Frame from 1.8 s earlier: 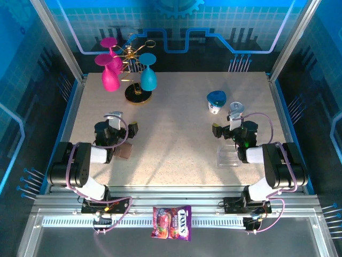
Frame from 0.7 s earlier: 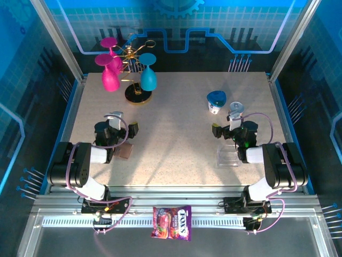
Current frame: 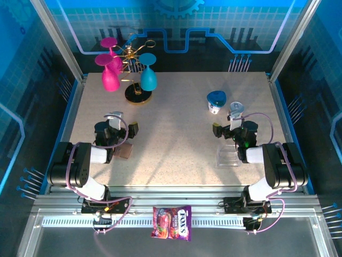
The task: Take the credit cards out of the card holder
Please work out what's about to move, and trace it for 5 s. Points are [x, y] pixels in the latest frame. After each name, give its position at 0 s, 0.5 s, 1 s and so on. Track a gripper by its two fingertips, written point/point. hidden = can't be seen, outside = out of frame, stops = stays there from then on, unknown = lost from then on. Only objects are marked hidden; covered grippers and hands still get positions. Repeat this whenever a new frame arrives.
clear plastic tray: [229, 156] [229, 156] [229, 156] [229, 156] [229, 156] [229, 156] [229, 156] [228, 155] [222, 154] [211, 152] [186, 127]
robot's left gripper: [120, 119]/[136, 122] [119, 119]/[135, 122] [117, 116]/[135, 118] [122, 117]/[140, 116] [128, 112]/[145, 112] [123, 116]/[142, 117] [123, 116]/[141, 118] [122, 116]/[140, 117] [122, 116]/[140, 117] [121, 117]/[139, 117] [116, 116]/[135, 115]
robot's right gripper: [215, 123]/[231, 117] [217, 122]/[233, 117] [219, 118]/[237, 113] [221, 127]/[239, 125] [222, 132]/[238, 132] [228, 138]/[242, 141] [238, 147]/[245, 150] [236, 148]/[241, 150] [234, 149]/[236, 150] [224, 146]/[225, 146] [198, 122]/[198, 122]

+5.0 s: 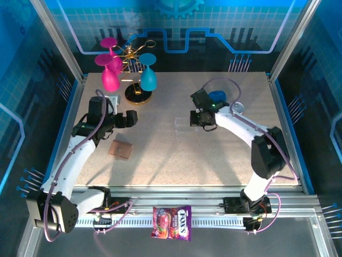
clear plastic tray: [186, 127] [183, 124] [180, 122] stops
robot's left gripper: [116, 116]/[134, 115] [116, 117]/[134, 116] [116, 118]/[134, 116] [116, 118]/[134, 117] [115, 123]/[133, 120] [110, 144]/[123, 130] [113, 157]/[123, 141] [116, 157]/[123, 143] [117, 158]/[127, 143] [118, 155]/[127, 140] [120, 157]/[129, 142]
robot's right gripper: [196, 121]/[197, 122] [187, 116]/[188, 116] [188, 117]/[189, 117] [188, 117]/[190, 117] [187, 115]/[191, 115] [189, 111]/[194, 112] [192, 111]/[196, 111] [192, 111]/[197, 111] [193, 111]/[197, 111] [194, 111]/[198, 111] [196, 113]/[200, 113]

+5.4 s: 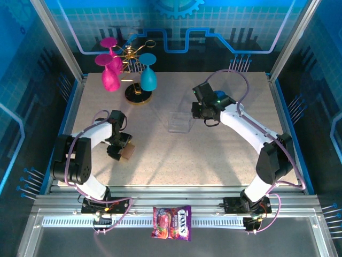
tan leather card holder: [123, 149] [146, 150] [168, 153] [179, 158] [181, 160] [181, 160] [181, 160] [181, 160] [181, 159] [181, 159] [184, 159]
robot's left gripper: [120, 157]/[128, 144] [131, 153]/[142, 143] [163, 154]/[177, 151] [172, 160]/[188, 160] [172, 155]/[190, 155] [174, 150]/[188, 150] [176, 156]/[183, 156] [177, 156]/[183, 156] [176, 158]/[182, 158] [178, 158]/[180, 158] [179, 157]/[179, 157]
robot's right gripper: [197, 112]/[201, 113] [199, 114]/[203, 114] [211, 115]/[215, 116] [221, 119]/[225, 120] [217, 121]/[222, 122] [208, 135]/[212, 136] [201, 145]/[204, 146] [200, 147]/[203, 148] [199, 147]/[203, 148] [196, 149]/[200, 151] [188, 154]/[189, 155]

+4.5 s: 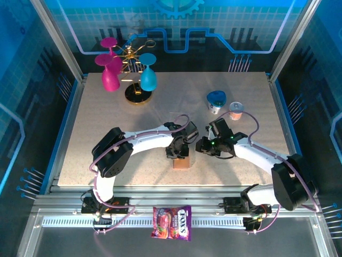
tan leather card holder: [181, 159] [184, 159] [186, 158] [188, 156] [187, 154] [185, 153] [182, 153] stops
robot's left gripper: [178, 158]/[180, 158] [179, 157]/[179, 157] [179, 150]/[179, 150] [180, 148]/[180, 148] [183, 143]/[183, 143] [180, 144]/[180, 144] [161, 150]/[161, 150] [152, 153]/[156, 152] [156, 142]/[164, 141] [178, 146]/[185, 145] [171, 138]/[177, 136]
robot's right gripper: [197, 149]/[200, 150] [188, 154]/[190, 155] [184, 154]/[187, 155] [190, 154]/[193, 155] [198, 149]/[202, 150] [197, 149]/[201, 150] [195, 149]/[198, 150] [192, 147]/[196, 148] [190, 148]/[194, 149] [185, 150]/[188, 151] [171, 153]/[174, 154]

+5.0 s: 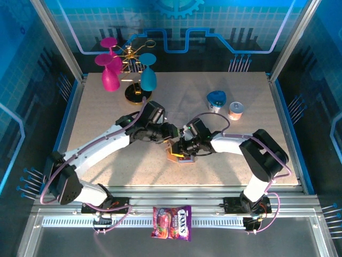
robot's left gripper: [171, 138]/[177, 136] [166, 141]/[171, 138] [166, 140]/[170, 138] [174, 142]/[178, 140] [185, 151]/[189, 150] [173, 152]/[176, 151] [172, 152]/[176, 150] [175, 150]/[177, 149] stops
robot's right gripper: [171, 153]/[174, 154] [166, 156]/[168, 157] [166, 151]/[168, 152] [184, 148]/[187, 149] [195, 145]/[197, 147] [191, 147]/[193, 149] [186, 151]/[189, 152] [184, 151]/[187, 152] stops

